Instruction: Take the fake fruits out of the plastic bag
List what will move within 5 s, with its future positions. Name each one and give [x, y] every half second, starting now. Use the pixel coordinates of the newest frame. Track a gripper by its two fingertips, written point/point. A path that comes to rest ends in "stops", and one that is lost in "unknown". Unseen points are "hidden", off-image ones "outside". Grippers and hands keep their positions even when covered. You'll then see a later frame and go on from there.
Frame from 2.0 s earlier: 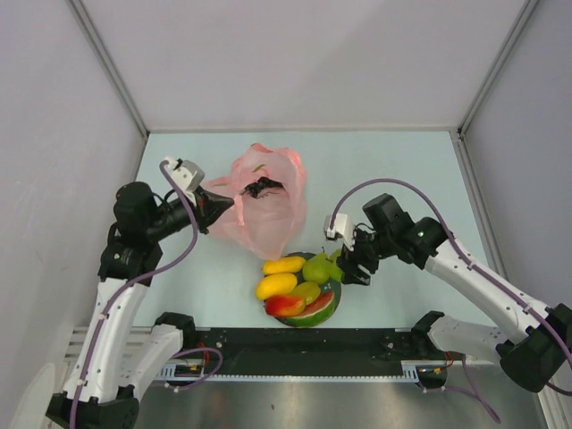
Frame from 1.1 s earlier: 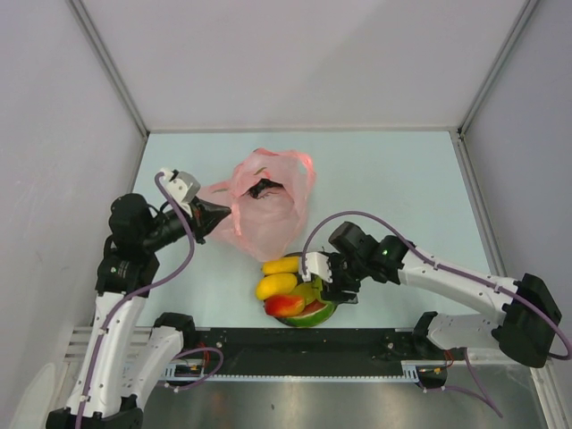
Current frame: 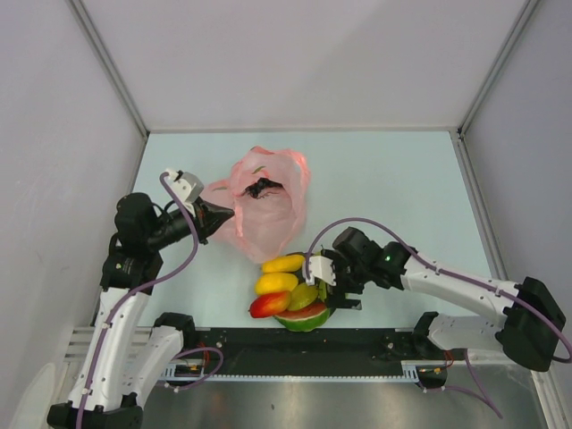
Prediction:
pink plastic bag: [261, 203] [260, 202] [259, 202] [260, 209] [255, 211] [252, 209] [251, 207] [253, 206] [255, 204] [257, 193] [260, 177]
dark grape bunch: [263, 187] [263, 187] [263, 187] [262, 191] [254, 188] [252, 187] [253, 189] [254, 193] [256, 196] [263, 177] [271, 149]
robot's left gripper: [233, 211]/[233, 211] [233, 209]/[233, 209] [232, 204]/[232, 204] [217, 224]/[217, 224] [210, 240]/[210, 240] [217, 239]/[217, 239] [217, 231]/[217, 231] [218, 228]/[218, 228] [221, 226]/[221, 226] [229, 223]/[229, 223] [244, 169]/[244, 169]
robot's right gripper: [338, 305]/[334, 273] [340, 304]/[339, 271] [293, 257]/[298, 230] [253, 210]/[259, 198] [243, 188]/[260, 176] [236, 189]/[251, 181] [250, 184]/[250, 184] [253, 179]/[253, 179] [254, 194]/[254, 194] [261, 169]/[261, 169] [271, 133]/[271, 133]

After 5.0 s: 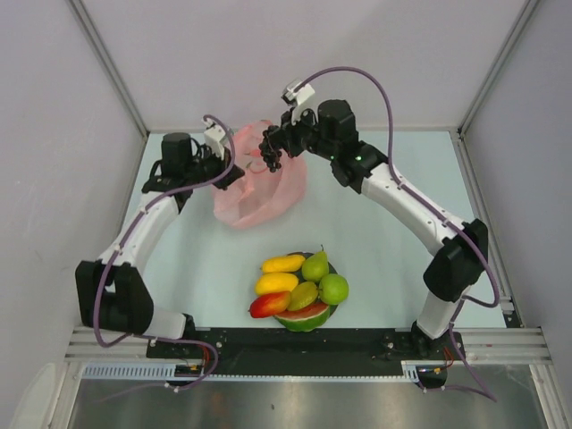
pink plastic bag: [260, 177] [272, 160] [281, 155] [274, 167] [268, 177] stops
dark grape bunch: [271, 148] [281, 191] [290, 230] [289, 250] [290, 269] [296, 283] [303, 298] [298, 306] [294, 304] stops
red-orange mango: [270, 304] [270, 304] [270, 304] [270, 304] [268, 305] [255, 313] [242, 321] stops
watermelon slice: [304, 315] [304, 315] [304, 315] [304, 315] [304, 316] [303, 317] [303, 318] [306, 332] stops
robot's left gripper: [244, 172]/[244, 172] [245, 110]/[245, 110] [223, 106]/[227, 107] [222, 157]/[231, 161] [220, 171]/[230, 176] [221, 172]/[231, 177] [224, 174]/[234, 179] [222, 172]/[237, 180] [216, 170]/[233, 179] [216, 173]/[232, 181] [217, 182]/[233, 190]
robot's right gripper: [271, 135]/[271, 135] [269, 143]/[269, 143] [286, 220]/[286, 220] [289, 241]/[289, 241] [287, 266]/[287, 266] [299, 278]/[299, 277] [306, 291]/[306, 278] [288, 301]/[287, 279] [271, 326]/[267, 311] [301, 366]/[295, 357] [299, 357]/[299, 357]

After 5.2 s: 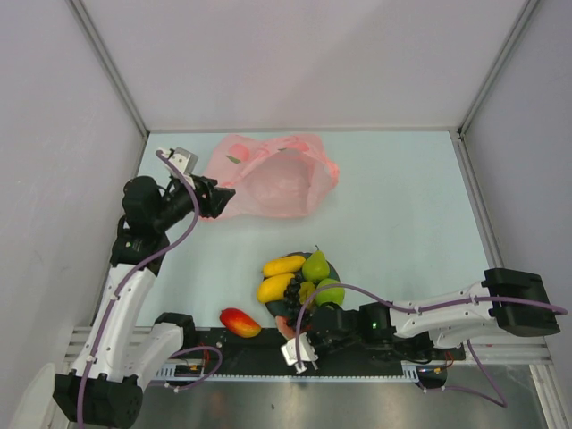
green apple: [330, 293] [329, 292] [328, 284] [328, 279] stops
dark grape bunch: [294, 300] [295, 300] [298, 294] [299, 285] stops
red-orange mango: [240, 323] [240, 323] [240, 323] [240, 323] [240, 323] [240, 323] [240, 321] [242, 297] [260, 265] [296, 257] [308, 257]
watermelon slice: [304, 329] [303, 328] [305, 321] [307, 310] [308, 304] stops
green pear: [316, 266] [316, 265] [313, 258] [315, 252] [316, 249] [316, 249] [316, 249] [316, 249] hidden hidden hidden
slim yellow-orange fruit: [283, 265] [283, 265] [282, 259] [281, 254] [281, 252] [281, 252] [281, 252] [281, 252] hidden [281, 252] [280, 252]
plump yellow mango: [276, 287] [276, 287] [275, 282] [275, 277] stops
small yellow-green fruit: [305, 294] [306, 293] [306, 286] [305, 280] stops
robot's left gripper: [217, 181]/[233, 189] [217, 181]/[233, 189] [219, 179]/[235, 187] [221, 180]/[236, 188] [222, 183]/[237, 190] [219, 174]/[235, 180] [213, 174]/[230, 180] [208, 174]/[225, 179] [208, 166]/[225, 171] [209, 170]/[226, 174] [208, 171]/[225, 176]
robot's right gripper: [300, 352]/[300, 352] [301, 348]/[301, 348] [305, 340]/[305, 340] [304, 321]/[304, 321] [303, 324]/[303, 324] [250, 335]/[249, 308] [235, 330]/[243, 300] [237, 319]/[241, 305] [271, 243]/[281, 231] [306, 255]/[318, 248] [299, 263]/[314, 255]

